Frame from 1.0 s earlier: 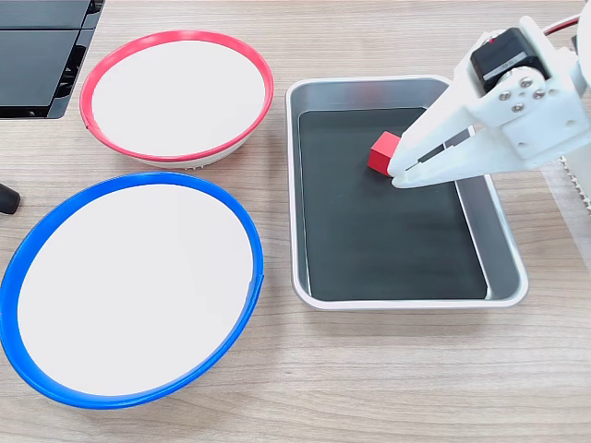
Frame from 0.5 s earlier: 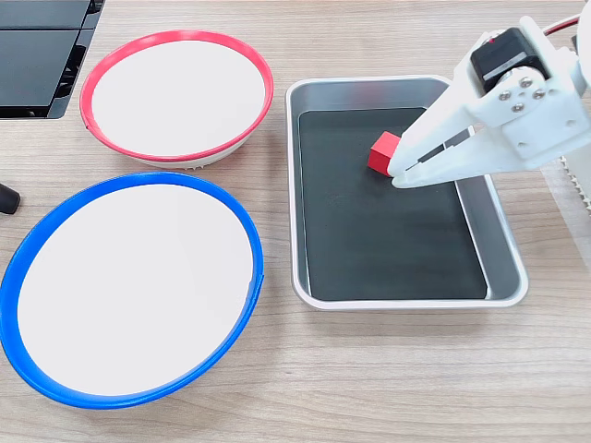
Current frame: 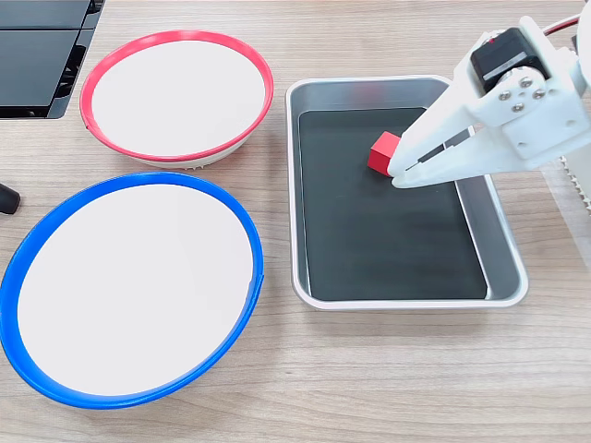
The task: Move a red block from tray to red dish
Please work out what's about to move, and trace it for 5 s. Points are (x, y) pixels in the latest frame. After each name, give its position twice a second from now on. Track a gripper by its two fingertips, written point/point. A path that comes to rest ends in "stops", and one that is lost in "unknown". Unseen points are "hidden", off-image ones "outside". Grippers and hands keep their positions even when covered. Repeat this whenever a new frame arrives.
red block: (389, 154) (389, 154) (389, 154) (389, 153) (390, 152) (385, 147) (260, 61) (205, 70) (184, 117) (168, 126) (168, 126)
white robot gripper: (390, 173)/(393, 184) (421, 133)/(428, 142) (453, 94)/(463, 101) (431, 114)/(443, 112) (395, 149)/(410, 137) (379, 161)/(392, 142) (244, 70)/(278, 58) (186, 58)/(230, 51) outside outside outside

